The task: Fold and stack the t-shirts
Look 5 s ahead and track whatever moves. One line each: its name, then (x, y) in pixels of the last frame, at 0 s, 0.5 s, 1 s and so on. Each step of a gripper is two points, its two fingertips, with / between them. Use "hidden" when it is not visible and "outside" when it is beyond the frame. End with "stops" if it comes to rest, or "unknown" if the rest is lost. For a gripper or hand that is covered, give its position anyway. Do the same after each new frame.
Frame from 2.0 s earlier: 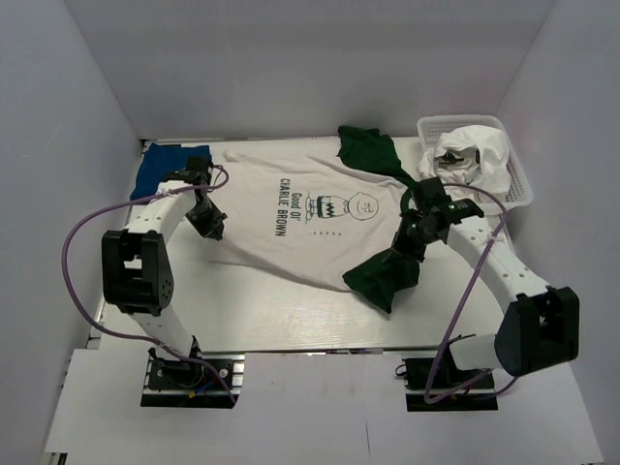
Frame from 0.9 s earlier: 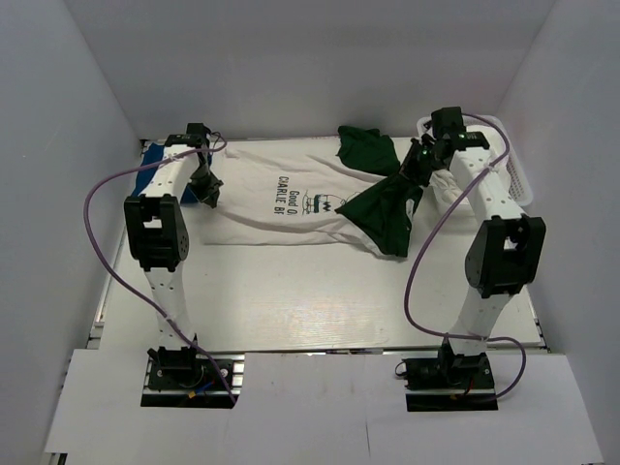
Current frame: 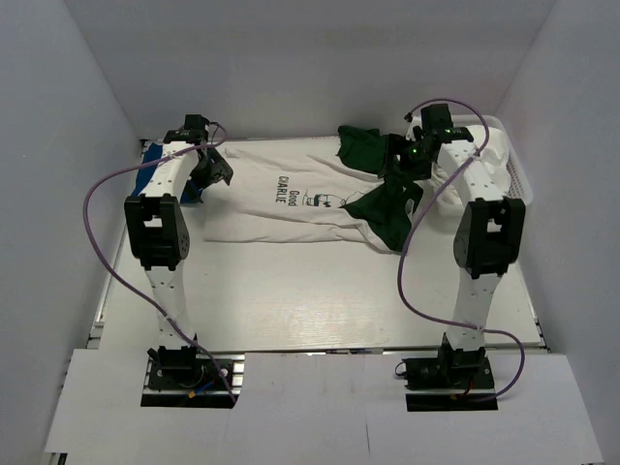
white and green printed t-shirt: (312, 193) (312, 193) (311, 193) (313, 194) (314, 196) (314, 196) (314, 196) (316, 212) (318, 238) (319, 247) (319, 247)
robot's left gripper: (203, 201)/(227, 185) (219, 236)/(244, 222) (216, 240)/(242, 227) (213, 240)/(239, 228) (210, 242)/(236, 230) (208, 214)/(235, 202) (217, 229)/(243, 218) (212, 254)/(239, 243) (206, 272)/(235, 258) (206, 257)/(235, 244) (206, 256)/(235, 244)
robot's right gripper: (379, 176)/(404, 179) (392, 250)/(418, 253) (401, 244)/(402, 244) (421, 245)/(424, 245) (422, 246)/(443, 246) (398, 213)/(427, 214) (374, 223)/(399, 228) (379, 236)/(404, 243) (403, 244)/(432, 251) (389, 240)/(412, 237) (388, 231)/(388, 231)

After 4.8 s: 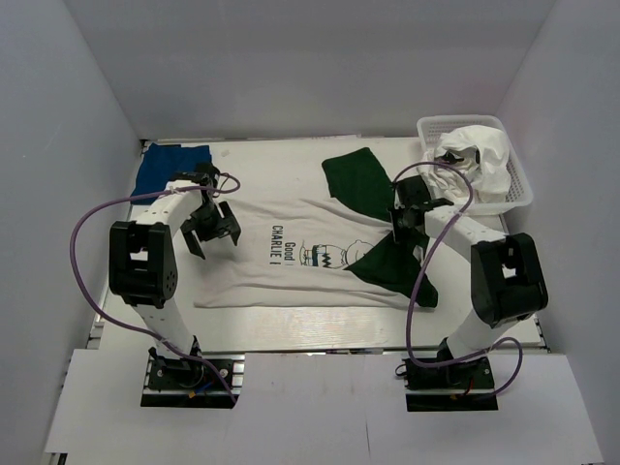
robot's right gripper: (400, 240)/(400, 240) (381, 226)/(381, 226) (387, 221)/(387, 221) (390, 210)/(408, 213) (373, 244)/(395, 243) (379, 237)/(392, 236) (380, 235)/(380, 235) (368, 205)/(371, 206) (368, 219)/(388, 223) (374, 241)/(390, 240) (374, 243)/(374, 243)

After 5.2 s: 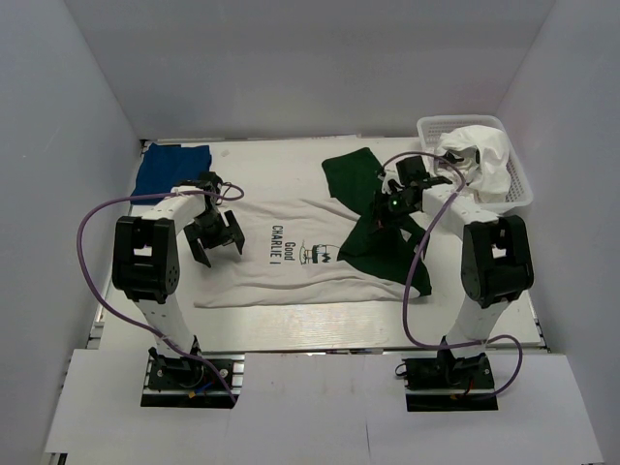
robot's left gripper: (212, 266)/(240, 253) (211, 266)/(240, 254) (212, 266)/(240, 254) (211, 266)/(240, 254) (211, 265)/(239, 252) (212, 274)/(240, 260) (213, 280)/(240, 265) (203, 203)/(229, 189) (207, 207)/(232, 194) (221, 207)/(221, 207) (222, 208)/(222, 208)
robot's right gripper: (368, 232)/(368, 232) (351, 216)/(351, 216) (345, 204)/(369, 204) (349, 228)/(372, 230) (328, 201)/(350, 204) (360, 250)/(386, 255) (375, 266)/(398, 277) (371, 172)/(396, 177) (365, 144)/(389, 147) (357, 155)/(380, 157) (343, 163)/(362, 159)

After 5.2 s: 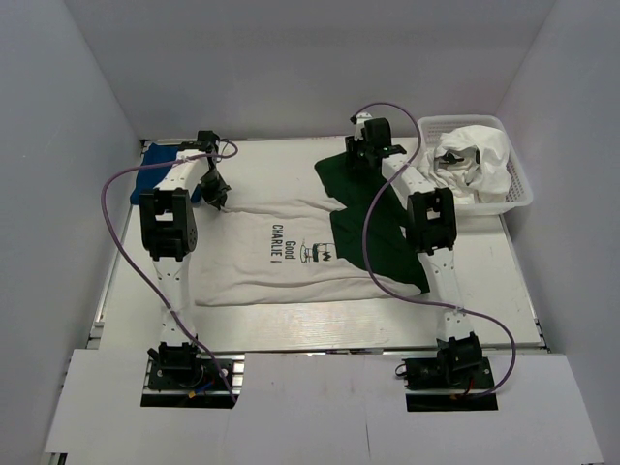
white and green printed t-shirt: (316, 243) (317, 244) (318, 250) (319, 262) (315, 268) stops
robot's left gripper: (221, 209)/(221, 209) (221, 210)/(221, 210) (217, 221)/(217, 221) (207, 238)/(207, 238) (202, 272)/(215, 264) (190, 265)/(217, 247) (209, 273)/(236, 257) (203, 279)/(232, 265) (199, 294)/(227, 279) (205, 295)/(227, 280) (216, 285)/(216, 285)
robot's right gripper: (347, 164)/(356, 162) (355, 165)/(355, 165) (379, 163)/(379, 163) (397, 198)/(397, 198) (384, 261)/(396, 259) (366, 260)/(389, 255) (335, 267)/(355, 261) (350, 298)/(369, 286) (360, 256)/(389, 253) (364, 274)/(393, 273) (368, 279)/(397, 279)

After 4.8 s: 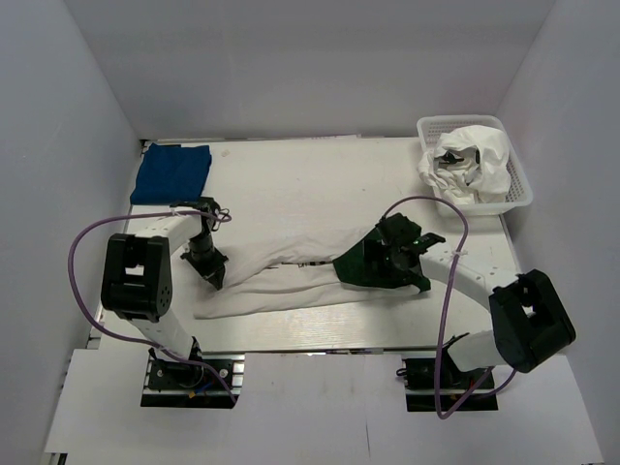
white and green printed t-shirt: (314, 270) (312, 273) (307, 279) (303, 282) (303, 282) (305, 262) (301, 249) (298, 238) (298, 238) (299, 237) (305, 227)
robot's left gripper: (218, 288)/(219, 287) (206, 247)/(206, 247) (194, 292)/(196, 291) (182, 258)/(210, 242) (223, 289)/(254, 278) (246, 286)/(276, 277) (279, 294)/(304, 277) (303, 273)/(332, 258) (233, 238)/(265, 223) (222, 268)/(253, 255) (238, 301)/(270, 289)
robot's right gripper: (367, 279)/(396, 278) (370, 283)/(399, 284) (367, 282)/(396, 283) (362, 254)/(390, 253) (360, 275)/(388, 277) (354, 230)/(381, 234) (314, 163)/(334, 169) (306, 163)/(326, 167) (302, 166)/(329, 166) (306, 238)/(332, 235) (305, 223)/(330, 219)

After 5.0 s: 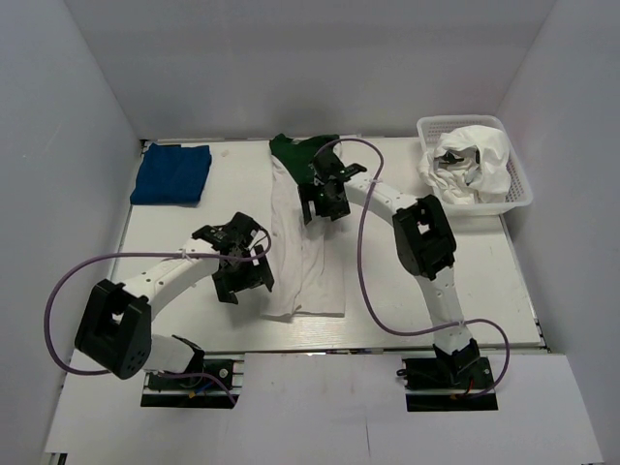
white and green printed t-shirt: (305, 227) (305, 227) (305, 227) (305, 227) (305, 220) (305, 206) (304, 195) stops
robot's left gripper: (238, 301)/(270, 290) (248, 307)/(276, 298) (255, 320)/(278, 313) (264, 314)/(273, 311) (274, 295)/(274, 295) (283, 243)/(283, 243) (278, 203)/(278, 203) (287, 199)/(287, 199) (273, 189)/(301, 178) (231, 232)/(262, 220) (225, 243)/(256, 230)
robot's right gripper: (305, 223)/(330, 219) (317, 260)/(340, 255) (332, 308)/(347, 307) (333, 309)/(342, 309) (337, 305)/(337, 305) (326, 244)/(326, 244) (328, 198)/(328, 198) (334, 202)/(334, 202) (319, 188)/(344, 192) (288, 207)/(312, 206) (295, 187)/(320, 186)

